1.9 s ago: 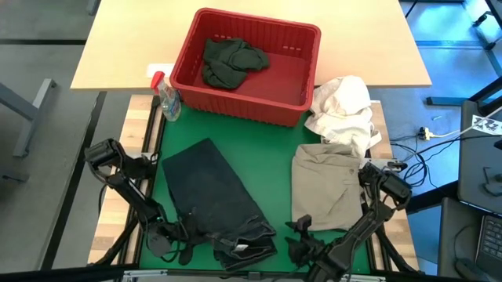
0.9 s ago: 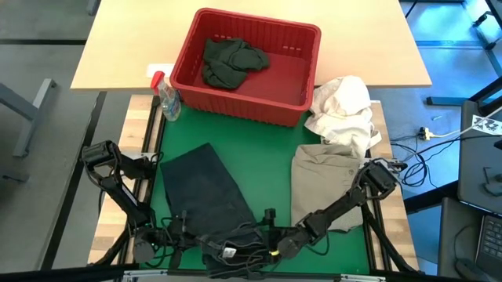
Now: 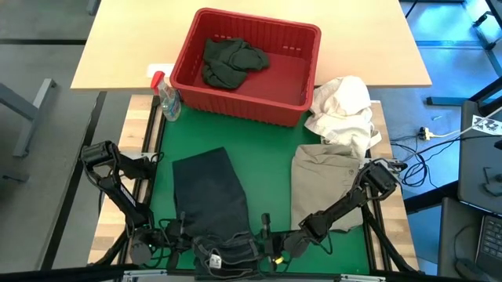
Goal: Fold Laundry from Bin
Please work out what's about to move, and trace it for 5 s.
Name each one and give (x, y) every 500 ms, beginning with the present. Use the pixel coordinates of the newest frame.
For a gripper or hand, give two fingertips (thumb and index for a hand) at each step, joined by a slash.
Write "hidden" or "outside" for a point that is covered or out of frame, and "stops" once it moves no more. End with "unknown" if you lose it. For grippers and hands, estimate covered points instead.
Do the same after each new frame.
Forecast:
dark blue jeans: (214, 212) (230, 217) (229, 210) (228, 203) (224, 201) (224, 216) (223, 203) (222, 198) (221, 200) (213, 211) (213, 211)
left gripper: (202, 241)/(202, 244) (213, 246)/(212, 249) (210, 234)/(209, 237) (207, 222)/(207, 226) (204, 223)/(204, 226) (200, 230)/(201, 233) (202, 214)/(203, 217) (203, 205)/(204, 208) (203, 200)/(205, 203) (191, 197)/(194, 204) (192, 200)/(190, 209)
right gripper: (245, 240)/(245, 244) (259, 252)/(260, 256) (253, 241)/(254, 245) (248, 229)/(249, 233) (245, 228)/(246, 232) (244, 230)/(246, 233) (235, 199)/(235, 202) (229, 182)/(230, 187) (227, 175)/(229, 180) (241, 170)/(242, 183) (232, 205)/(235, 221)

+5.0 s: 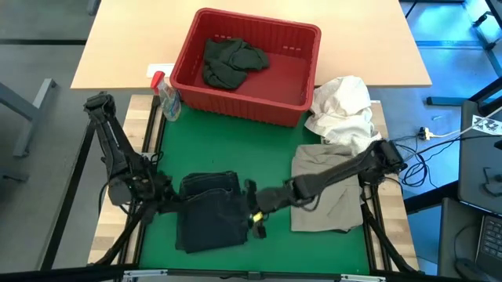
dark blue jeans: (213, 211) (212, 210) (212, 203) (213, 201) (213, 201) (213, 201) (213, 201) (212, 201) (210, 201) stops
left gripper: (192, 200)/(190, 209) (202, 198)/(200, 208) (200, 189)/(199, 198) (201, 188)/(200, 200) (200, 186)/(203, 204) (208, 193)/(210, 208) (211, 195)/(211, 202) (210, 195)/(211, 200) (209, 194)/(210, 198) stops
right gripper: (232, 205)/(235, 221) (217, 201)/(221, 216) (218, 192)/(221, 206) (223, 189)/(225, 204) (235, 186)/(237, 202) (234, 186)/(237, 202) (230, 181)/(233, 196) (222, 183)/(225, 196) (218, 185)/(220, 193) (215, 186)/(216, 191) (214, 187)/(215, 191)

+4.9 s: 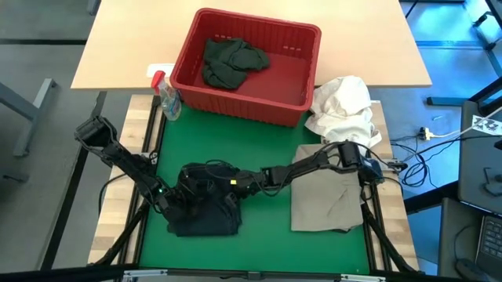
dark blue jeans: (206, 201) (211, 201) (223, 191) (239, 155) (253, 110) (269, 62) (270, 55) (269, 73) (271, 77) (273, 78) (275, 80)
left gripper: (208, 193)/(209, 197) (205, 191)/(207, 201) (204, 178)/(204, 193) (200, 153)/(201, 167) (197, 137)/(201, 150) (197, 130)/(203, 142) (196, 121)/(202, 132) (194, 112)/(202, 122) (194, 108)/(203, 119) (195, 105)/(204, 115) (195, 101)/(202, 112)
right gripper: (213, 186)/(215, 190) (215, 187)/(216, 191) (224, 179)/(225, 183) (240, 144)/(242, 148) (256, 99)/(258, 103) (276, 49)/(276, 53) (276, 42)/(277, 45) (274, 62)/(276, 66) (275, 57)/(280, 70) (260, 54)/(269, 67) (245, 58)/(257, 67)
hand on the right: outside outside outside outside outside (333, 248)/(346, 237) (321, 230)/(334, 219) (316, 225)/(328, 212) (317, 231)/(335, 213) (288, 225)/(307, 206) (262, 217)/(282, 199)

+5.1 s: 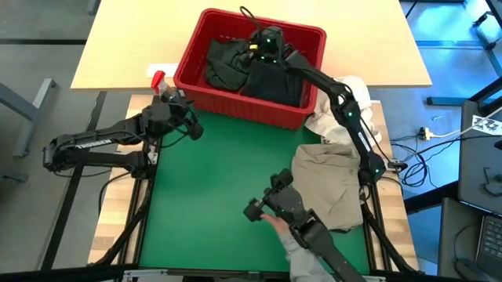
dark green garment: (233, 63) (233, 63) (233, 63) (233, 63) (233, 63) (232, 64) (232, 54) (233, 41) (233, 52) (225, 102) (228, 145)
left gripper: (195, 100)/(201, 111) (221, 63)/(224, 74) (238, 38)/(232, 47) (241, 43)/(233, 52) (241, 49)/(231, 58) (237, 52)/(233, 56) (229, 37)/(227, 40) (220, 17)/(220, 21) (213, 20)/(213, 23) (210, 69)/(209, 73) (223, 127)/(222, 131)
right gripper: (243, 60)/(256, 69) (254, 56)/(267, 64) (254, 56)/(267, 64) (254, 58)/(267, 66) (254, 59)/(267, 67) (254, 60)/(267, 68) (265, 46)/(270, 55) (279, 29)/(274, 39) (290, 18)/(281, 28) (275, 57)/(277, 69) (263, 107)/(267, 121)
hand on the left: outside (177, 271)/(168, 263) (216, 211)/(198, 197) (222, 201)/(205, 187) (219, 207)/(206, 189) (215, 202)/(204, 188) outside outside outside outside outside
hand on the right: (261, 215)/(281, 198) (284, 213)/(298, 197) (285, 215)/(299, 197) (286, 217)/(299, 199) (287, 218)/(300, 200) (288, 220)/(300, 201) (305, 236)/(318, 219) (326, 255)/(341, 242) outside outside outside

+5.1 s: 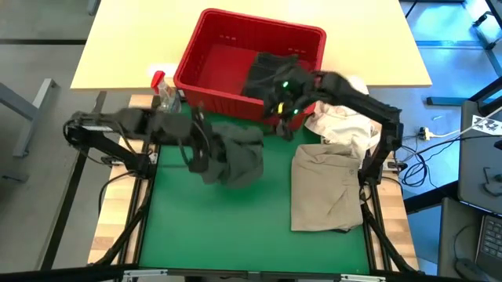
dark green garment: (229, 154) (224, 183) (225, 186) (225, 186) (225, 184) (225, 182) (225, 182) (225, 182) (225, 177) (231, 176) (247, 181)
left gripper: (226, 139)/(225, 143) (231, 166)/(231, 170) (235, 167)/(233, 173) (242, 161)/(240, 179) (235, 178)/(239, 193) (228, 196)/(238, 207) (218, 195)/(236, 204) (217, 190)/(227, 195) (217, 188)/(222, 191) (217, 182)/(219, 184) (217, 169)/(217, 172)
right gripper: (261, 118)/(265, 132) (256, 159)/(262, 173) (253, 172)/(258, 184) (253, 177)/(260, 188) (249, 184)/(255, 196) (245, 192)/(250, 204) (246, 190)/(253, 202) (247, 197)/(249, 201) (247, 196)/(249, 200) (251, 186)/(253, 190) (265, 162)/(265, 165)

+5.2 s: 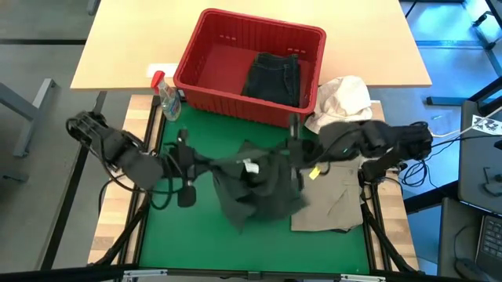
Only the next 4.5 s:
dark green garment: (255, 183) (249, 154) (246, 118) (246, 130) (256, 169) (242, 150) (218, 166) (222, 168) stops
left gripper: (217, 163)/(217, 166) (211, 123)/(212, 127) (210, 73)/(212, 76) (218, 107)/(218, 110) (214, 150)/(213, 153) (174, 79)/(174, 83) (200, 112)/(200, 116) (198, 118)/(198, 121) stops
right gripper: (271, 150)/(271, 154) (271, 111)/(270, 114) (272, 66)/(270, 69) (280, 96)/(280, 99) (296, 140)/(297, 144) (323, 60)/(327, 70) (275, 91)/(277, 104) (245, 129)/(252, 142) (240, 139)/(247, 152) (237, 146)/(243, 159)

